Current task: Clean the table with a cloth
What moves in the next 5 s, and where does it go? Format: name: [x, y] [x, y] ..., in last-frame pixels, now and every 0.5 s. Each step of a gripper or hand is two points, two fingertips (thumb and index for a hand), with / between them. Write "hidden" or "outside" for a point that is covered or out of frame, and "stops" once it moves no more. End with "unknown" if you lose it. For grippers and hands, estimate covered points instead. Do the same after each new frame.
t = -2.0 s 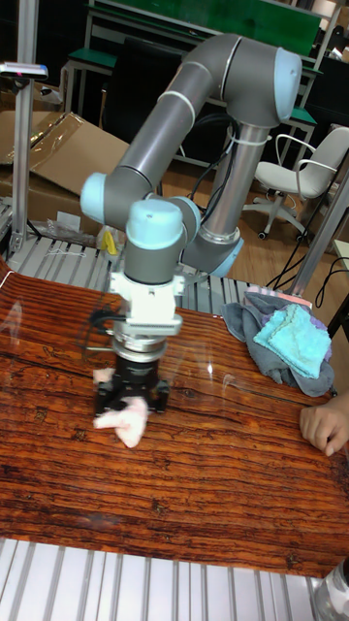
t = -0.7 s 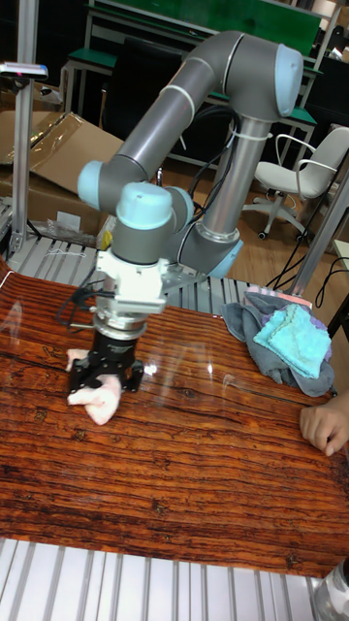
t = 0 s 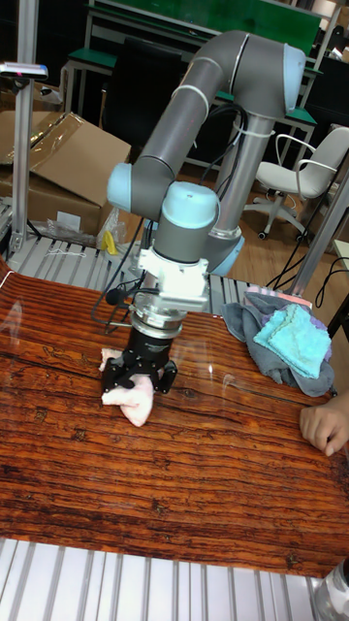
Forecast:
pink cloth: [131, 386] [144, 380] [160, 373] [183, 373] [212, 374] [204, 377] [186, 381] [176, 382] [171, 382] [187, 392] [209, 405]
black two-finger gripper: [128, 388]/[135, 389] [142, 382]/[149, 382] [160, 375]/[167, 373] [182, 376]/[190, 374] [211, 376]/[218, 376] [202, 380]/[210, 379] [184, 384]/[192, 383] [173, 386]/[181, 385] [168, 385]/[176, 385] [185, 395]/[192, 395] [207, 406]/[214, 407]
human hand: [329, 454]/[321, 449] [329, 454]/[321, 449] [329, 454]/[321, 449] [329, 454]/[321, 449] [329, 454]/[321, 449] [313, 451]/[296, 445] [294, 447]/[265, 440] [303, 451]/[279, 447] [331, 460]/[323, 463] [337, 461]/[331, 466] [337, 461]/[330, 466]

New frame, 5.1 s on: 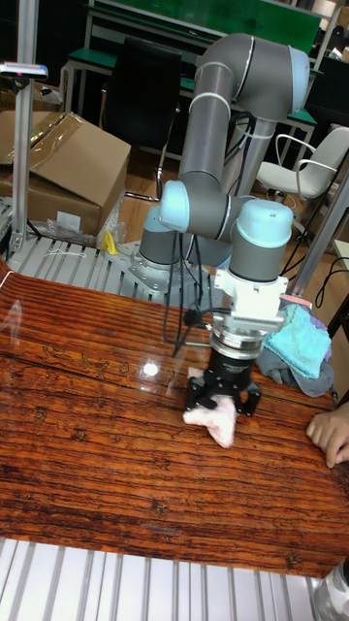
pink cloth: [214, 407] [215, 407] [216, 407] [231, 415] [242, 424] [222, 428] [201, 433] [193, 428] [187, 420] [185, 418] [194, 423]
black two-finger gripper: [211, 409]/[219, 409] [213, 410]/[220, 410] [214, 411]/[222, 410] [230, 419]/[237, 418] [241, 428]/[248, 427] [220, 431]/[227, 430] [198, 435]/[205, 433] [188, 429]/[195, 427] [180, 421]/[188, 419] [178, 419]/[186, 418] [188, 427]/[196, 427]

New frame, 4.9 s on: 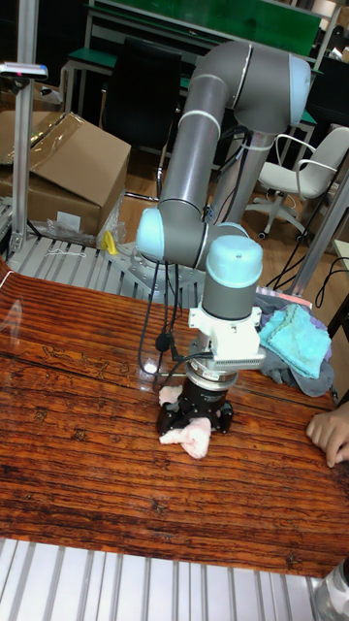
pink cloth: [190, 422] [210, 427] [230, 431] [250, 436] [235, 429] [219, 422] [206, 416] stops
black two-finger gripper: [184, 426]/[192, 426] [205, 430]/[213, 431] [226, 435]/[233, 435] [246, 440]/[254, 440] [230, 433]/[243, 432] [214, 427]/[233, 424] [200, 420]/[223, 415] [196, 409]/[218, 406] [191, 397]/[212, 397] [187, 391]/[205, 392] [180, 404]/[193, 405]
human hand: [336, 461]/[330, 466] [338, 455]/[332, 461] [339, 450]/[333, 455] [341, 445]/[334, 450] [342, 452]/[335, 453] [342, 458]/[336, 456] stops

